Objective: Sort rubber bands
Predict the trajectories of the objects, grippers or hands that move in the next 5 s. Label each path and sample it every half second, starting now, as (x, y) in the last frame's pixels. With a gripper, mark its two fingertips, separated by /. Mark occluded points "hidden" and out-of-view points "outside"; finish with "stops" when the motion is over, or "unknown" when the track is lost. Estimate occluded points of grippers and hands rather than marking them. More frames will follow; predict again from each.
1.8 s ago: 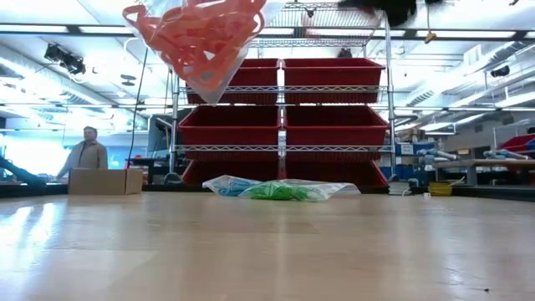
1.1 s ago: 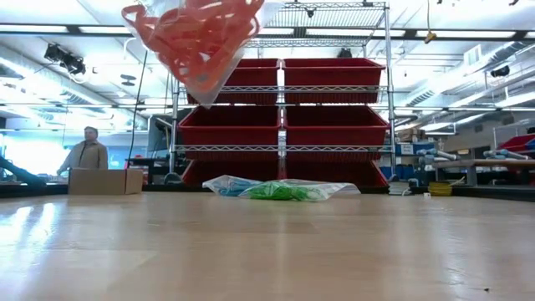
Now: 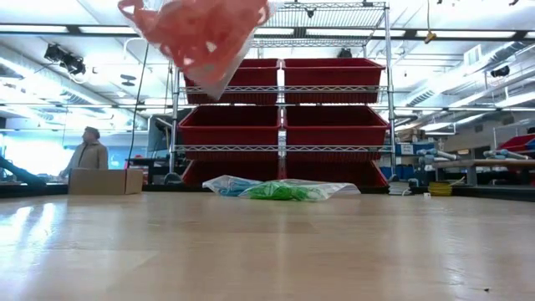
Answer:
clear zip bag of red rubber bands: (201, 33) (205, 35) (201, 37) (204, 40) (209, 42) (210, 41) (205, 35) (217, 31) (217, 31) (209, 35) (230, 35)

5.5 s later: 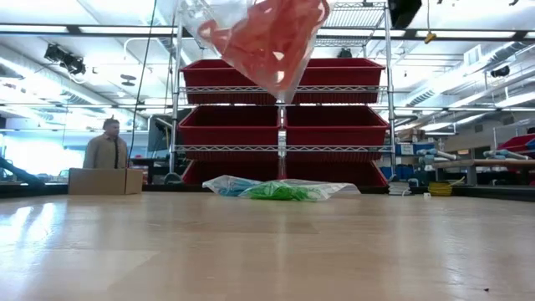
clear zip bag of red rubber bands: (261, 36) (266, 35) (267, 31) (270, 33) (273, 39) (276, 46) (288, 30) (273, 26) (246, 49) (247, 58) (252, 50)
robot's right gripper: outside outside/(370, 14) outside outside outside outside outside outside outside outside outside

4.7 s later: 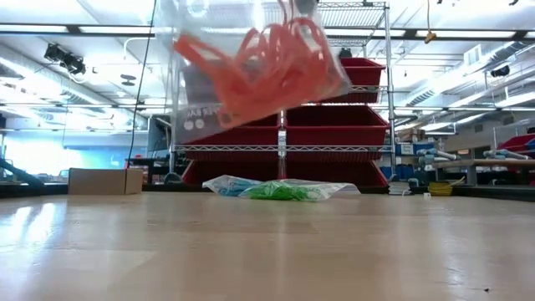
clear zip bag of red rubber bands: (249, 60) (253, 44) (257, 27) (259, 20) (260, 21) (260, 22) (257, 21) (245, 18) (257, 17) (275, 20) (280, 20)

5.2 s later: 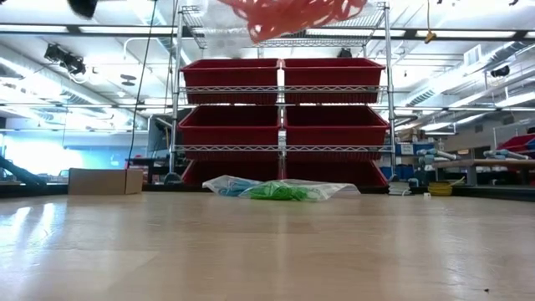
clear zip bag of red rubber bands: (280, 19) (272, 15) (265, 20) (261, 18) (266, 18) (265, 17) (259, 18) (236, 26) (208, 33) (201, 38) (194, 43)

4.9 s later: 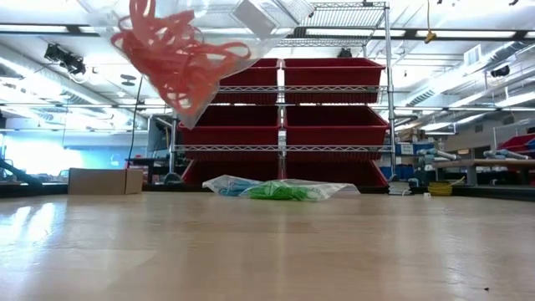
clear zip bag of red rubber bands: (194, 43) (196, 40) (195, 42) (198, 44) (206, 46) (209, 45) (216, 44) (214, 45) (209, 46) (206, 48) (205, 49)
robot's right gripper: outside outside outside outside outside outside outside outside outside (309, 18)/(309, 18) (338, 16)/(337, 17)

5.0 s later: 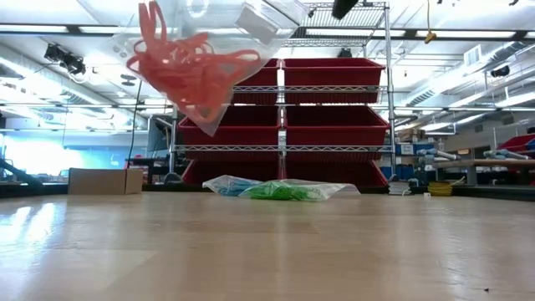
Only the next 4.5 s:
clear zip bag of red rubber bands: (205, 49) (233, 87) (297, 110) (335, 132) (332, 154) (329, 176) (328, 189) stops
robot's left gripper: outside (220, 22)/(220, 22) (290, 57)/(290, 57) (312, 113)/(312, 113) (294, 126)/(303, 121) (295, 33)/(293, 19) outside (177, 0)/outside (177, 1)/outside (154, 7)/outside
robot's right gripper: (338, 16)/(337, 17) (395, 24)/(381, 30) (475, 95)/(468, 90) (461, 88)/(459, 85) (450, 86)/(449, 84) (409, 47)/(416, 50) outside outside outside outside

